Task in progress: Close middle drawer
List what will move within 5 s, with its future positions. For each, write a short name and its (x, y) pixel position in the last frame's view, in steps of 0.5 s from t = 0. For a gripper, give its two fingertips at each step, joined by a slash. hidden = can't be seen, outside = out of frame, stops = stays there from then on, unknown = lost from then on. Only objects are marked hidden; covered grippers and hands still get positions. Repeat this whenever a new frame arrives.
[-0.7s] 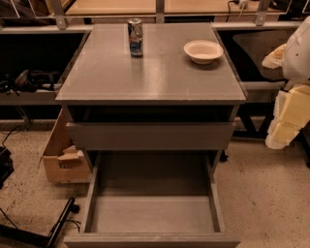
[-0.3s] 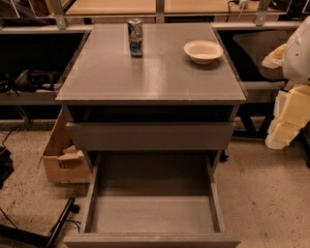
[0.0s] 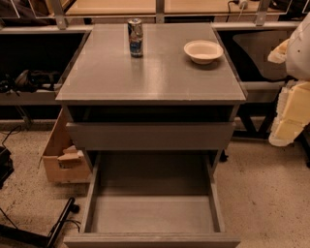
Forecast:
gray drawer: (153, 201) (153, 201) (153, 201) (153, 201) (153, 201) (153, 201) (153, 201) (153, 201) (153, 201) (153, 198) (153, 195)
robot gripper: (269, 59)/(276, 143) (273, 101)/(270, 171) (269, 150)/(266, 195) (262, 204)/(264, 218) (258, 225)/(261, 229) (247, 233)/(250, 237) (219, 246)/(222, 246) (200, 246)/(203, 246) (186, 246)/(189, 246) (179, 246)/(181, 246) (176, 246)/(179, 246)

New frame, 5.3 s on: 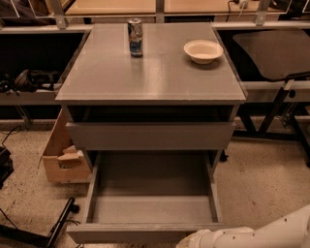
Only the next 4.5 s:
gray drawer: (153, 195) (152, 187) (153, 178) (153, 174) (153, 170) (154, 166) (153, 161) (153, 157) stops
robot gripper: (175, 246)/(178, 246) (172, 235)/(173, 239) (167, 223)/(169, 227) (162, 209)/(164, 213) (154, 200)/(156, 203) (155, 192)/(157, 195) (160, 179)/(162, 183) (164, 173)/(166, 176) (163, 179)/(165, 182) (175, 184)/(178, 188)

